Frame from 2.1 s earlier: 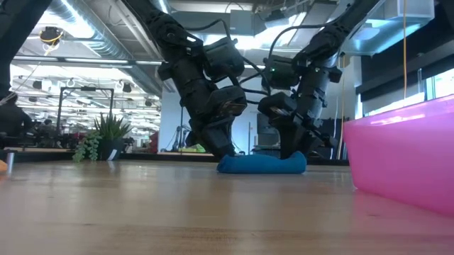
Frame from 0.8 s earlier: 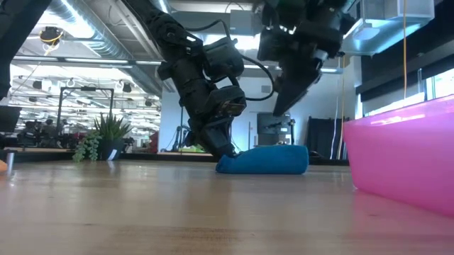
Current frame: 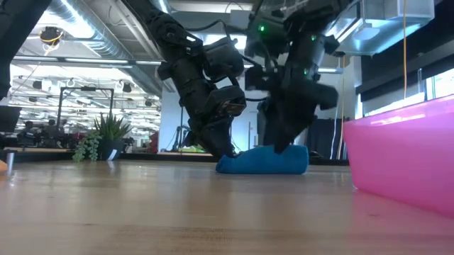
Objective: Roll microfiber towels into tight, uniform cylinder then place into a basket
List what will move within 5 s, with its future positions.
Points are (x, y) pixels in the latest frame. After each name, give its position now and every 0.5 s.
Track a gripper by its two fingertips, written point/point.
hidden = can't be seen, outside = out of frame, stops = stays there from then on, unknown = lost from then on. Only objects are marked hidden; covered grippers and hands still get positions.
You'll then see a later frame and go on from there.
blue microfiber towel: (264, 160) (260, 161) (257, 160) (253, 159) (252, 157) (259, 145) (272, 121) (322, 55) (375, 8) hidden hidden
robot's left gripper: (224, 172)/(224, 172) (221, 171)/(221, 171) (221, 170)/(221, 170) (220, 171)/(222, 169) (213, 165)/(216, 160) (196, 122)/(198, 119) (183, 72)/(185, 68) (178, 56)/(179, 51) (176, 36)/(175, 29) (173, 28)/(171, 21) (171, 25)/(168, 18)
robot's right gripper: (276, 153)/(265, 151) (273, 176)/(262, 171) (264, 175)/(259, 172) (258, 173)/(256, 172) (256, 173)/(255, 172) (258, 171)/(257, 171) (273, 122)/(272, 123) (320, 46)/(318, 47) outside outside outside

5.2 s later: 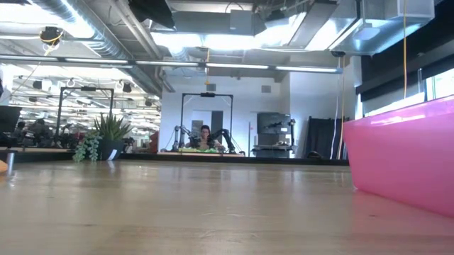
blue microfiber towel: hidden hidden (423, 27) (436, 89) (415, 146) (407, 157) stops
robot's left gripper: (171, 25)/(169, 18) (171, 25)/(169, 18) (172, 26)/(169, 18) (172, 25)/(169, 19) (171, 16)/(167, 8) stops
robot's right gripper: outside outside outside outside outside outside outside/(453, 188) outside outside outside/(453, 180) outside

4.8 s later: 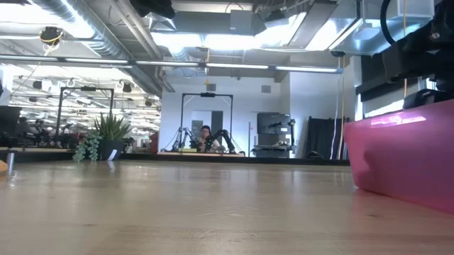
robot's left gripper: (172, 16)/(168, 7) (172, 16)/(168, 7) (172, 16)/(168, 7) (172, 16)/(168, 7) (155, 26)/(153, 16) (46, 29)/(48, 16) outside outside outside outside outside
robot's right gripper: outside outside/(451, 156) (439, 146)/(413, 142) (421, 125)/(401, 122) (395, 73)/(383, 79) (351, 45)/(351, 55) outside/(274, 24) outside/(255, 19) outside/(254, 21) outside/(252, 19) outside/(251, 18)

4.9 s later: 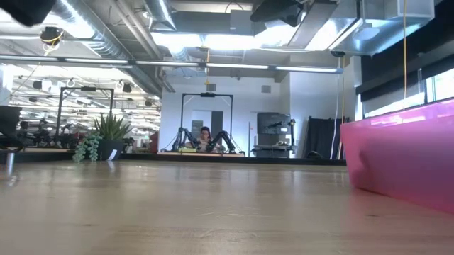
robot's right gripper: outside/(252, 19) outside/(252, 19) outside/(252, 19) outside/(252, 19) outside/(252, 19) outside/(252, 19) outside/(252, 19) outside/(245, 13) outside/(237, 7) stops

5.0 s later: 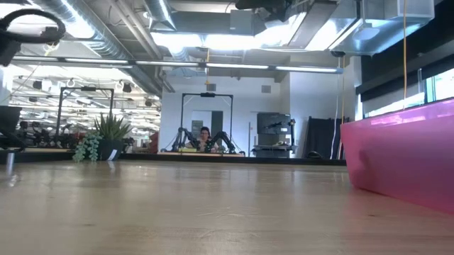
robot's left gripper: outside outside (36, 114)/(36, 114) (27, 85)/(27, 85) outside outside outside outside outside outside (89, 129)/(89, 129)
robot's right gripper: outside/(236, 6) outside/(236, 6) outside outside outside outside outside outside outside outside outside

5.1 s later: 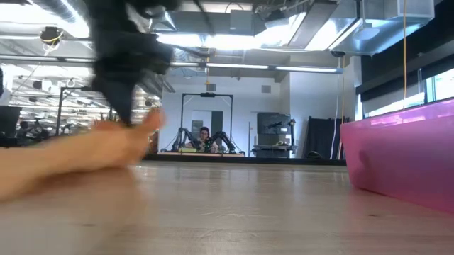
orange microfiber towel: (75, 154) (167, 150) (167, 152) (168, 154) (169, 156) (169, 156) (169, 156) (169, 156) (168, 156) (166, 153) (150, 146)
robot's left gripper: (129, 129)/(129, 129) (200, 119)/(200, 119) (199, 119)/(200, 118) (199, 98)/(203, 95) (211, 89)/(215, 86) (184, 79)/(186, 75) (154, 34)/(155, 27) (151, 18)/(151, 10) stops
robot's right gripper: outside outside outside outside outside/(264, 5) (274, 10)/(274, 31) (239, 97)/(254, 112) (224, 159)/(245, 170) (225, 174)/(231, 177) (229, 155)/(229, 156) (175, 82)/(175, 82)

